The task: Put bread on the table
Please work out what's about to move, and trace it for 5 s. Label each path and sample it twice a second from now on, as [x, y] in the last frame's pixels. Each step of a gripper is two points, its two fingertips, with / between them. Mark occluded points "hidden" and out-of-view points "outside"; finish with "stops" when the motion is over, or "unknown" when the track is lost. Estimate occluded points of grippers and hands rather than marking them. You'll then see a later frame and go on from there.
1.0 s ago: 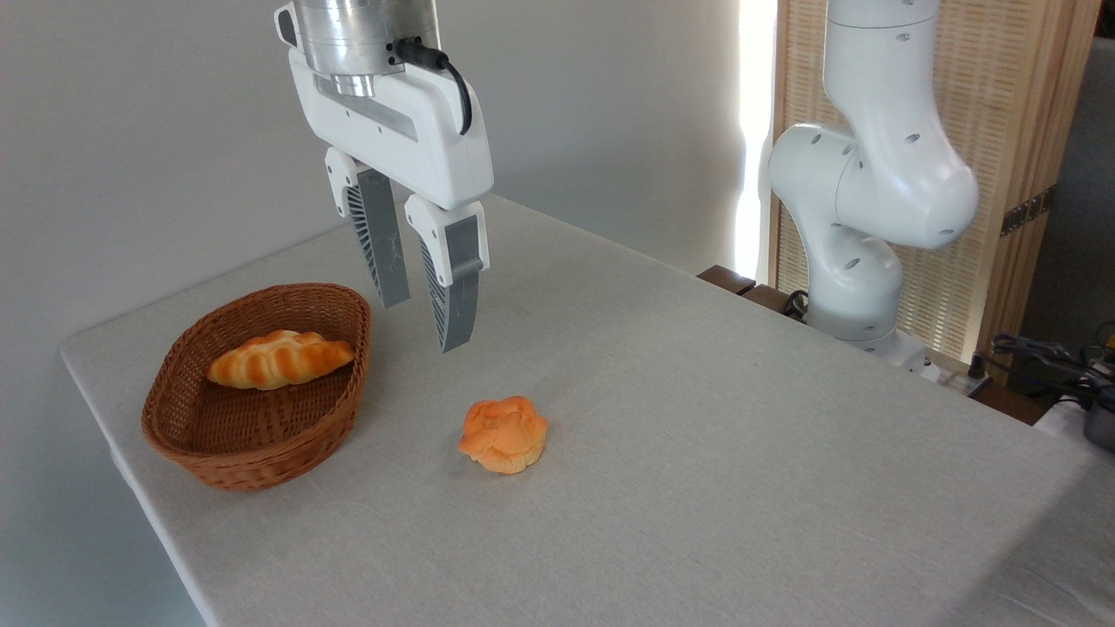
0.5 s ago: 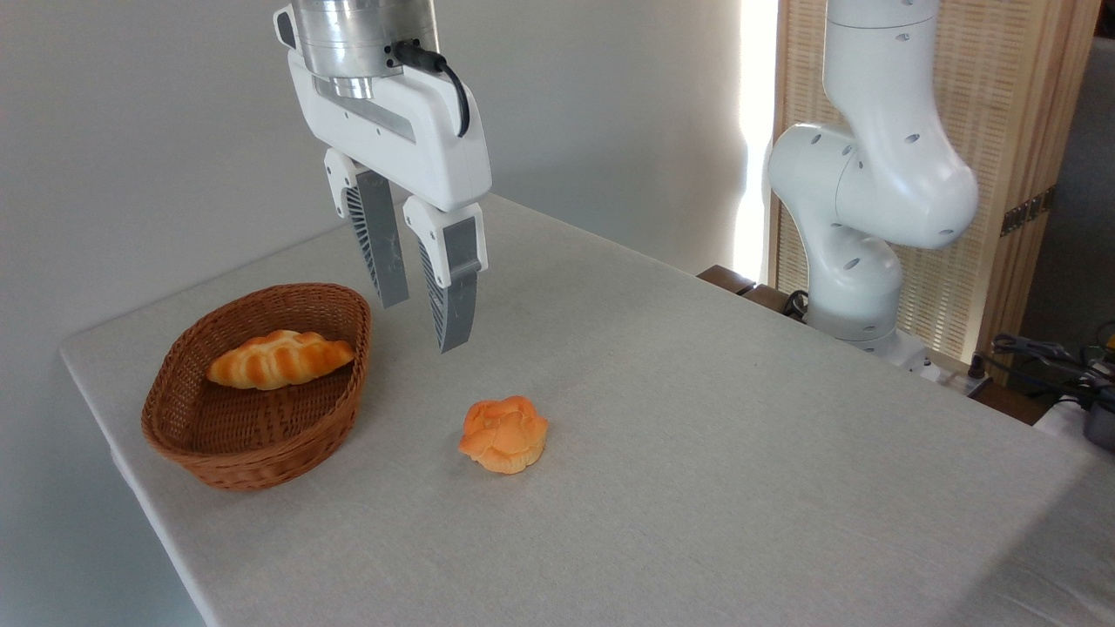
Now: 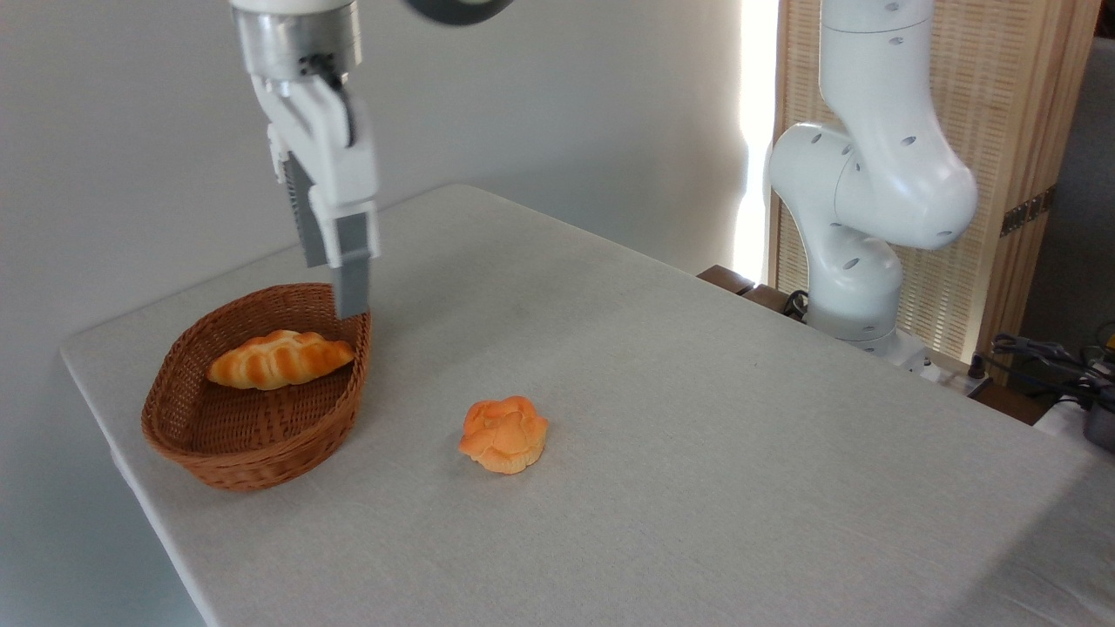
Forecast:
golden croissant: [281, 361] [281, 361] [281, 361] [281, 361] [277, 357] [269, 347] [261, 338] [388, 309] [474, 318] [481, 324] [505, 352]
robot gripper: [319, 265]/[352, 315] [285, 281]/[293, 335] [269, 313]/[266, 367] [277, 348]/[276, 382] [276, 355]/[275, 380] [268, 341]/[267, 364] [260, 327]/[258, 348] [379, 298]/[383, 319] [461, 311]/[468, 337] [463, 307]/[474, 341] [439, 286]/[448, 334]

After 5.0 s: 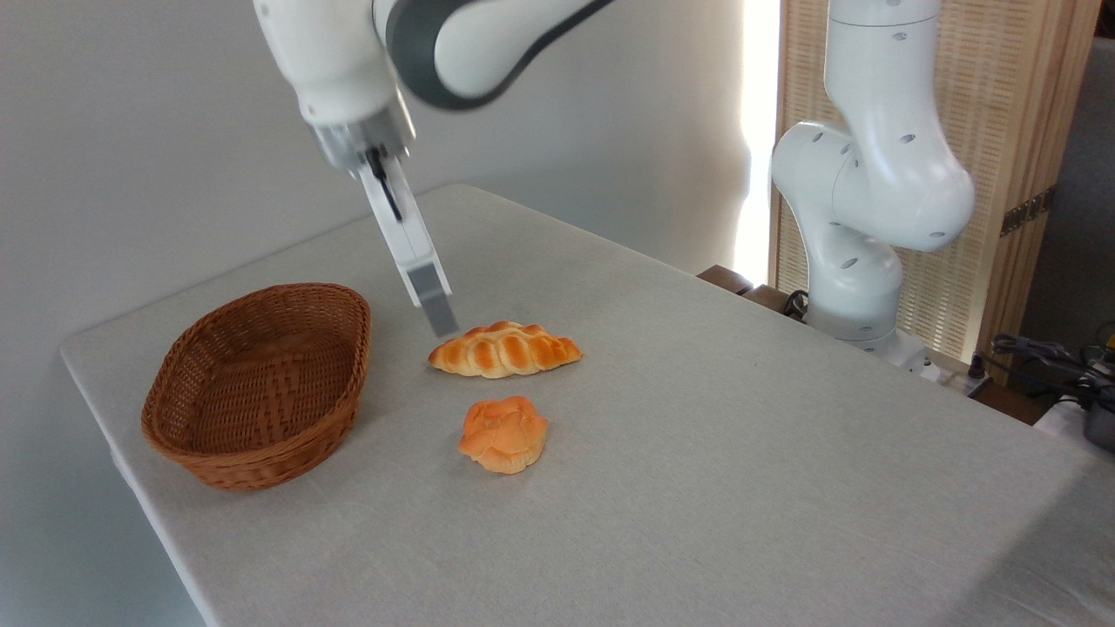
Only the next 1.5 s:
robot gripper: [439, 286]/[448, 334] [378, 289]/[429, 338] [395, 297]/[452, 343] [411, 305]/[475, 347]

